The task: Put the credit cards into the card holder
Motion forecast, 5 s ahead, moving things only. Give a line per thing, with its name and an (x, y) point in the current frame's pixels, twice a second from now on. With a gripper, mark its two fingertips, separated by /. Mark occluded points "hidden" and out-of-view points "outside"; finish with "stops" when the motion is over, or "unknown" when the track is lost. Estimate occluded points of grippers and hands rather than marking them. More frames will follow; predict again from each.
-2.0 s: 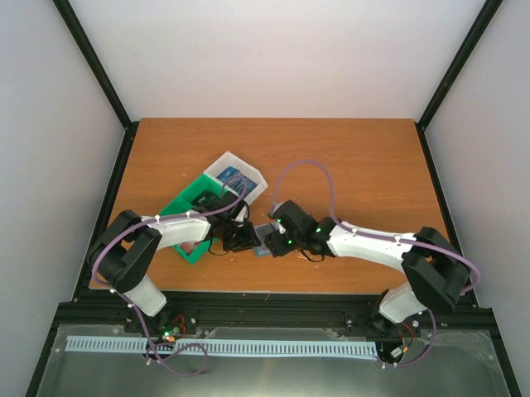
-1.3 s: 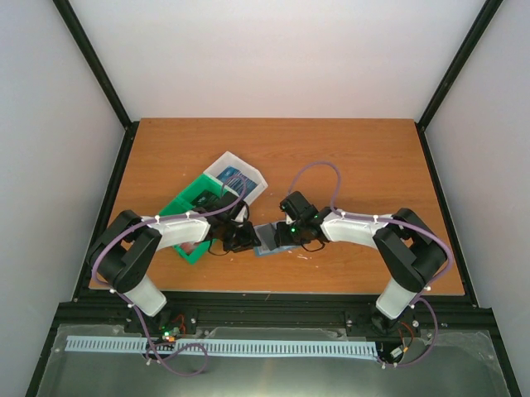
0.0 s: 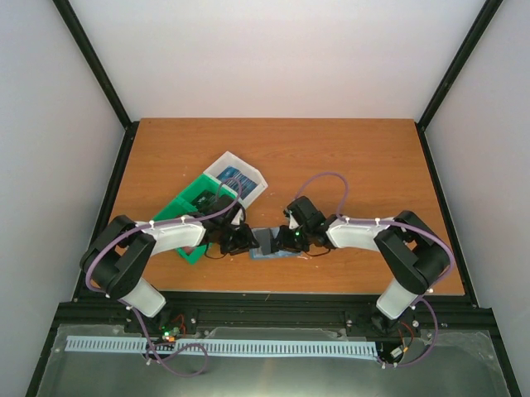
robot's left gripper: (251, 249)/(259, 246) (251, 250)/(258, 247) (252, 250)/(259, 246) (249, 254)/(255, 252) (247, 252)/(255, 249) (247, 247)/(253, 245) (249, 238)/(258, 236) (253, 239)/(260, 238) (254, 240)/(258, 239) (250, 239)/(256, 238) (255, 231)/(261, 230)
robot's right gripper: (272, 245)/(276, 246) (276, 250)/(277, 250) (277, 243)/(279, 243) (277, 251)/(278, 251) (271, 259)/(272, 259) (271, 256)/(272, 256) (274, 249)/(287, 245) (268, 254)/(285, 243) (269, 246)/(282, 239) (266, 243)/(286, 238) (283, 234)/(290, 235)

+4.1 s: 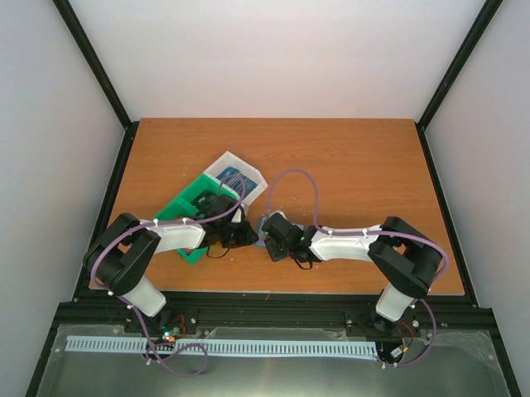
robot's left gripper: (254, 240)/(258, 239) (249, 237)/(255, 236) (256, 234)/(261, 233) (257, 238)/(261, 237) (257, 238)/(260, 237) (256, 236)/(259, 236) (255, 229)/(260, 229) (254, 236)/(254, 236) (254, 234)/(254, 234) (249, 229)/(256, 228) (250, 235)/(251, 235)
robot's right gripper: (269, 246)/(282, 240) (267, 240)/(287, 235) (285, 237)/(289, 238) (279, 239)/(281, 240) (276, 240)/(278, 240) (275, 241)/(275, 241) (275, 241)/(277, 241) (273, 241)/(274, 241) (269, 240)/(270, 240) (275, 238)/(276, 239) (270, 238)/(271, 238)

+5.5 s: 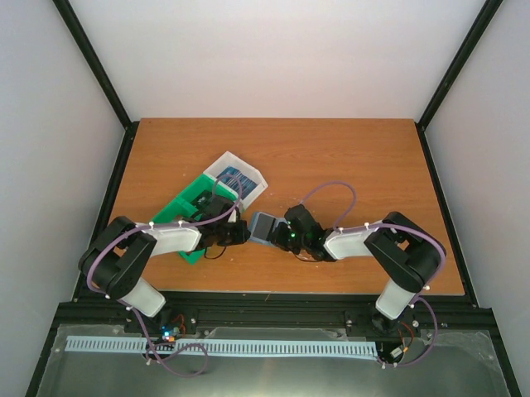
robot's left gripper: (250, 235)/(250, 235) (246, 226)/(259, 224) (243, 232)/(260, 228) (247, 232)/(264, 226) (257, 226)/(271, 220) (271, 232)/(278, 229) (274, 238)/(281, 236) (278, 235)/(285, 234) (270, 229)/(282, 228) (263, 227)/(277, 226) (266, 230)/(277, 228)
robot's right gripper: (269, 236)/(269, 237) (277, 228)/(283, 230) (280, 232)/(288, 233) (284, 234)/(292, 235) (283, 234)/(291, 235) (284, 233)/(290, 235) (301, 227)/(310, 229) (293, 223)/(307, 225) stops

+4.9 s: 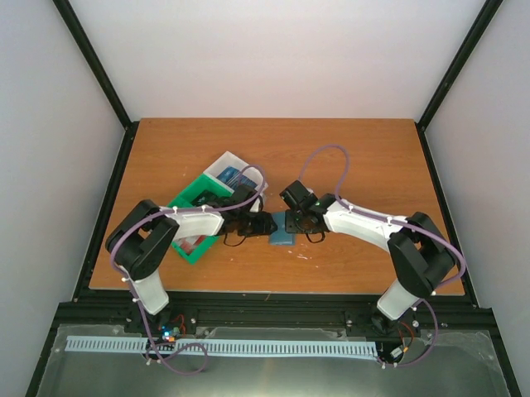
robot's right gripper: (290, 224)/(303, 224) (296, 225)/(302, 226) (291, 225)/(304, 225) (287, 223)/(304, 223) (295, 224)/(305, 224) (301, 224)/(304, 224) (301, 222)/(302, 222) (300, 225)/(304, 225) (295, 227)/(306, 227) (289, 229)/(304, 228) (298, 226)/(305, 226)

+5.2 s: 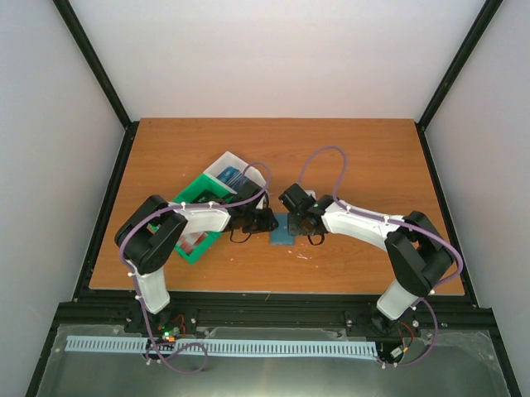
robot's right gripper: (300, 226)/(303, 226) (297, 225)/(298, 225) (290, 227)/(290, 227) stops

